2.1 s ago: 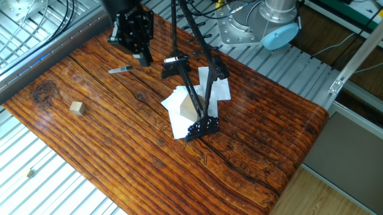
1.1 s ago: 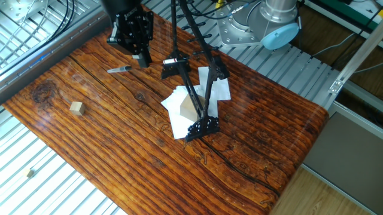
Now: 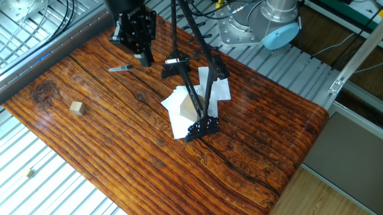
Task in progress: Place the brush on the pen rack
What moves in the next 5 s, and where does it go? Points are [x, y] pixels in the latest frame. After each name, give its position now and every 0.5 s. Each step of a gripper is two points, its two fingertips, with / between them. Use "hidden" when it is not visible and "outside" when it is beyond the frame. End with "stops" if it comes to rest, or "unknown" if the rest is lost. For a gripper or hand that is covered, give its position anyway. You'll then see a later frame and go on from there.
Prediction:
brown calligraphy brush with clear cap: [149, 64] [150, 63] [150, 63] [150, 64] [151, 65] [150, 66] [148, 68] [145, 67] [153, 79] [152, 128] [154, 133]
gripper: [148, 59]/[148, 60] [149, 58]/[148, 58] [149, 58]/[149, 58] [150, 58]/[149, 59] [150, 59]/[150, 59] [149, 62]/[149, 62] [147, 63]/[147, 64] [145, 62]/[142, 65] [146, 58]/[138, 65] stops

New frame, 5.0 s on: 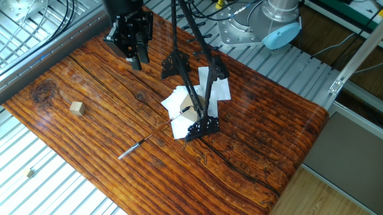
gripper: [146, 58]/[137, 65] [141, 58]/[133, 64] [133, 63]/[132, 64] [117, 63]/[117, 63] [105, 65]/[104, 65] [112, 68]/[111, 68] [121, 76]/[121, 76] [127, 83]/[127, 83] [137, 89]/[137, 89] [149, 86]/[149, 86] [157, 85]/[157, 85]

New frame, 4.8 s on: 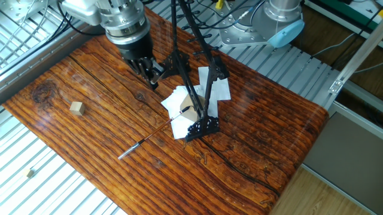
gripper: [154, 85]/[154, 85] [160, 85]/[159, 85] [161, 87]/[161, 87] [165, 85]/[165, 85] [167, 84]/[166, 84] [168, 90]/[168, 89] [165, 100]/[165, 99] [162, 105]/[162, 105] [166, 109]/[166, 108] [170, 110]/[169, 110] [167, 113]/[167, 112]

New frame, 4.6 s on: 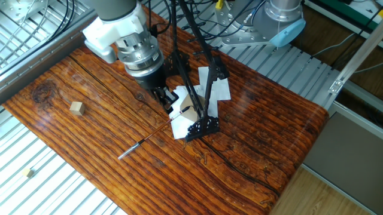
gripper: [170, 110]/[169, 110] [167, 114]/[166, 113] [168, 113]/[168, 112] [176, 104]/[176, 104] [178, 103]/[177, 103] [175, 106]/[174, 104] [176, 109]/[171, 104] [179, 107]/[171, 100] [180, 107]/[171, 100] [179, 109]/[170, 103] [180, 113]/[172, 106]

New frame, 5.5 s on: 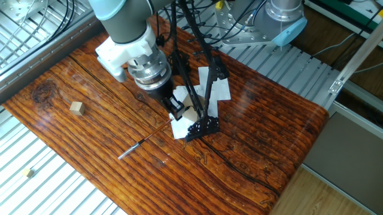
brown calligraphy brush with clear cap: [154, 133] [154, 134] [154, 133] [153, 129] [153, 122] [155, 118] [151, 116] [142, 117] [137, 119] [133, 122] [132, 123]
gripper: [180, 118]/[172, 110] [177, 118]/[174, 116] [173, 114]/[173, 114] [172, 110]/[172, 110] [171, 102]/[171, 101] [175, 94]/[175, 94] [169, 92]/[169, 92] [160, 94]/[160, 93] [157, 97]/[157, 96] [154, 100]/[153, 100] [152, 101]/[152, 101]

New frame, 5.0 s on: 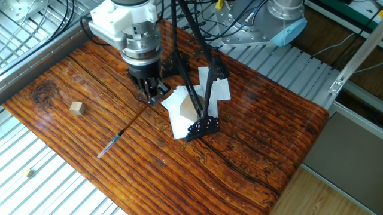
brown calligraphy brush with clear cap: [132, 123] [132, 124] [133, 126] [135, 127] [130, 128] [128, 130] [122, 134] [119, 138] [124, 141] [132, 140] [139, 138]
gripper: [152, 101]/[152, 101] [152, 103]/[151, 103] [155, 104]/[155, 103] [156, 104]/[156, 104] [153, 107]/[153, 107] [151, 109]/[150, 109] [147, 111]/[147, 111] [141, 117]/[140, 117] [145, 118]/[144, 117] [156, 115]/[156, 115] [161, 115]/[161, 115]

